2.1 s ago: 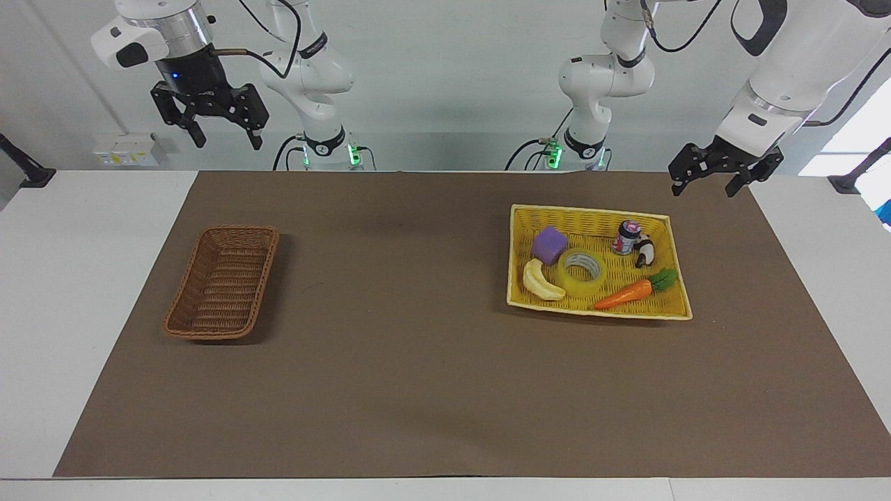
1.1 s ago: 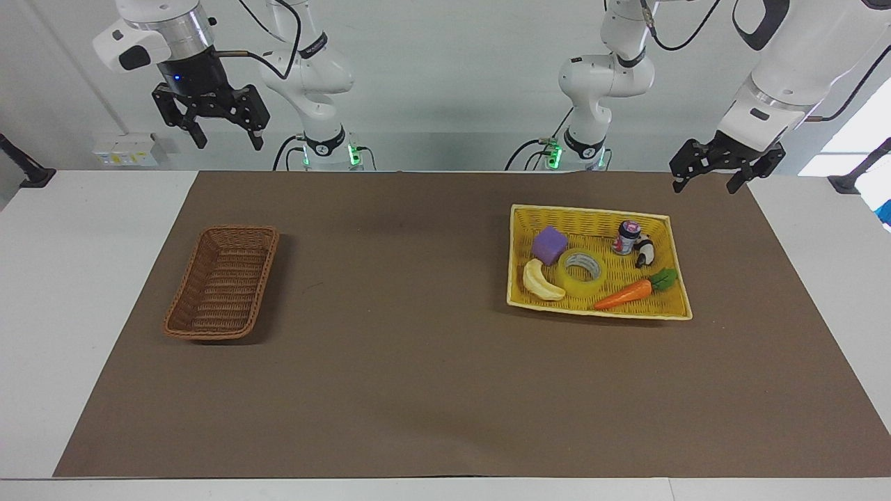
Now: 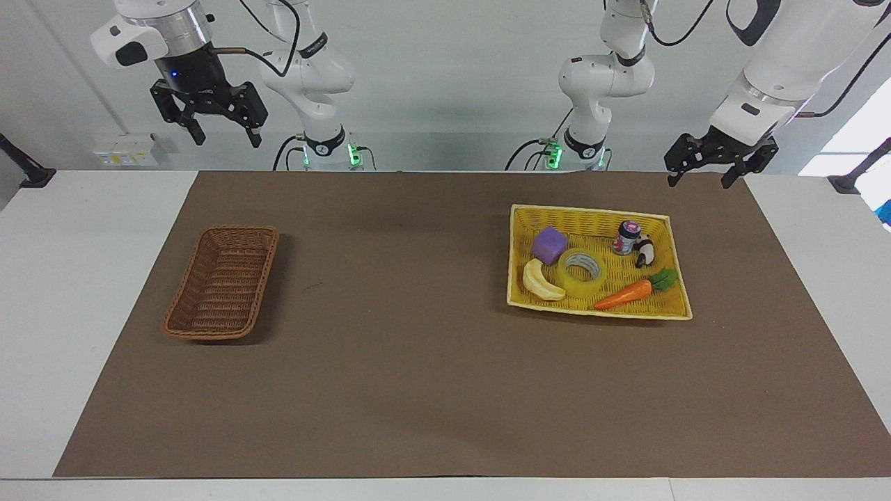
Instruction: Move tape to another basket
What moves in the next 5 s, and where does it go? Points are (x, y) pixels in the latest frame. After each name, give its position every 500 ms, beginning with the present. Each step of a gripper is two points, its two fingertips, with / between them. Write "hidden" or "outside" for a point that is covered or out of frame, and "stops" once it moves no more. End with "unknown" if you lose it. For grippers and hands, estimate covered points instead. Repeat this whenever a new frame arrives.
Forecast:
yellow tape roll: (581, 271) (581, 271) (581, 271) (581, 271) (581, 271) (581, 271) (582, 273) (591, 264) (605, 239) (608, 219) (565, 213)
robot's left gripper: (674, 183)/(724, 184) (669, 186)/(718, 188) (649, 215)/(695, 219) (631, 233)/(672, 230) (607, 257)/(641, 247) (579, 279)/(604, 272) (592, 278)/(599, 276) (600, 270)/(608, 268) (618, 244)/(627, 242) (613, 224)/(623, 224) (547, 224)/(556, 226)
robot's right gripper: (204, 141)/(256, 144) (204, 141)/(256, 144) (204, 142)/(257, 144) (204, 142)/(257, 144) (204, 142)/(257, 144) (204, 142)/(257, 144) (204, 142)/(257, 144) (204, 142)/(257, 144) (218, 145)/(268, 146) (297, 178)/(345, 171) (378, 203)/(422, 190)

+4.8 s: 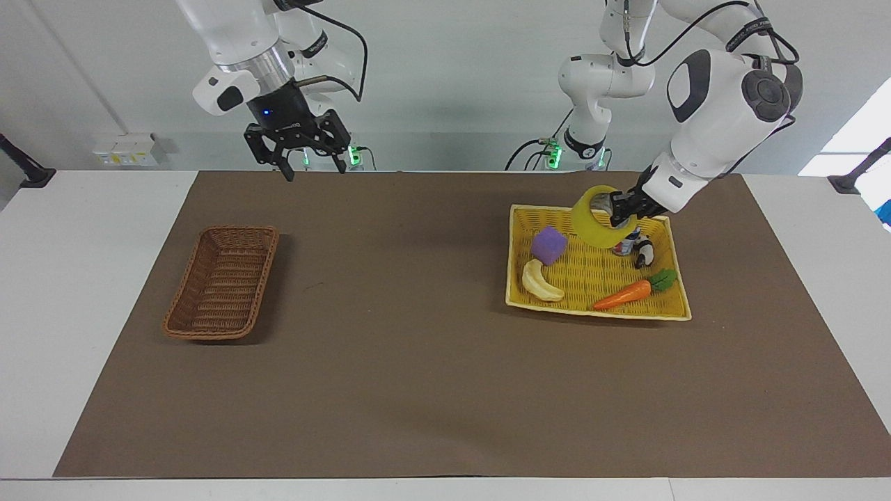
yellow tape roll: (603, 217) (526, 208) (467, 201) (456, 201) (448, 206) (440, 206) (439, 206) (440, 206) (441, 206) (438, 207) (382, 223)
robot's left gripper: (585, 227)/(594, 228) (517, 219)/(526, 221) (473, 207)/(482, 210) (467, 208)/(476, 210) (458, 207)/(473, 211) (453, 193)/(491, 202) (458, 196)/(496, 203) (458, 196)/(496, 203) (458, 196)/(496, 203) (470, 190)/(505, 199) (482, 186)/(516, 195)
robot's right gripper: (335, 193)/(382, 182) (413, 205)/(456, 191) (430, 215)/(468, 196) (428, 212)/(457, 195) (421, 216)/(442, 205) (416, 220)/(427, 214) (416, 221)/(428, 215) (416, 221)/(428, 215) (416, 221)/(428, 215) (416, 224)/(427, 218) (360, 234)/(372, 231)

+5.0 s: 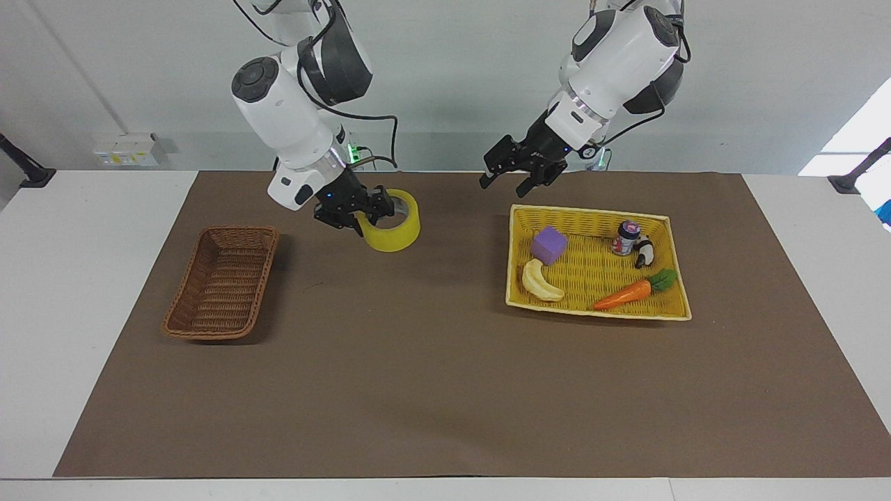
yellow tape roll: (388, 221) (278, 248) (236, 279) (230, 285) stops
robot's left gripper: (482, 186)/(516, 194) (546, 205)/(582, 210) (632, 216)/(674, 217) (657, 194)/(704, 197) (658, 197)/(706, 201) stops
robot's right gripper: (363, 233)/(375, 230) (250, 258)/(263, 255) (210, 291)/(223, 289) (207, 293)/(220, 289) (185, 295)/(226, 286) (223, 269)/(266, 271) (274, 222)/(320, 229) (218, 145)/(269, 154) (223, 143)/(275, 146) (218, 143)/(270, 146) (207, 144)/(259, 147)

